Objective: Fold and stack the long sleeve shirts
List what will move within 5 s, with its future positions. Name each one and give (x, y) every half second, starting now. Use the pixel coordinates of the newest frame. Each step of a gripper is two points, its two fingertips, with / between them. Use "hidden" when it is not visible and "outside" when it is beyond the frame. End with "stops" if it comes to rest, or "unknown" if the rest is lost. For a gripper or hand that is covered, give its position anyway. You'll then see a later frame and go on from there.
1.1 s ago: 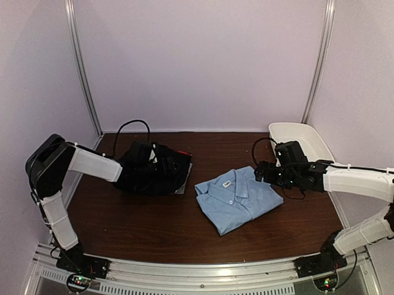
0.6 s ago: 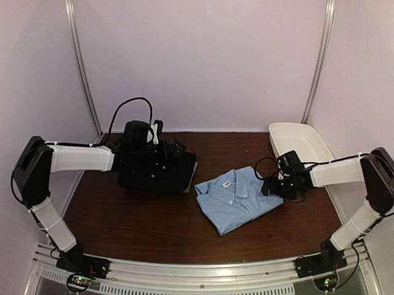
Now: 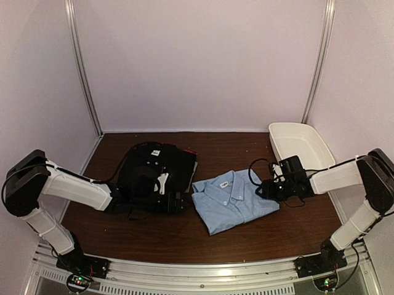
light blue collared shirt: (233, 200) (225, 205) (227, 205) (207, 186) (186, 167) (166, 148) (158, 159) (155, 164) stops
robot's left gripper: (176, 205)/(192, 205) (176, 211)/(192, 209) (197, 209)/(203, 208) (205, 205)/(206, 205) (193, 164)/(194, 164) (141, 140)/(142, 140) (132, 162)/(133, 162) (120, 157)/(127, 155) (116, 146)/(126, 143) (101, 145)/(120, 140) (98, 143)/(117, 141)
robot's right gripper: (255, 192)/(264, 194) (253, 203)/(264, 206) (247, 200)/(255, 203) (252, 204)/(252, 204) (247, 166)/(248, 166) (193, 145)/(194, 145) (176, 164)/(177, 165) (185, 162)/(191, 165) (199, 149)/(211, 153) (246, 137)/(268, 139) (277, 139)/(301, 139)

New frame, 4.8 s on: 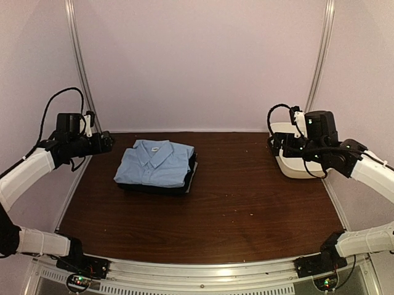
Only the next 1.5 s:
robot's left gripper: (95, 145)/(115, 141) (92, 140)/(112, 141) (86, 135)/(106, 135) (86, 135)/(106, 135)
robot's right gripper: (269, 141)/(292, 142) (285, 138)/(309, 138) (289, 139)/(312, 140) (289, 139)/(312, 139)

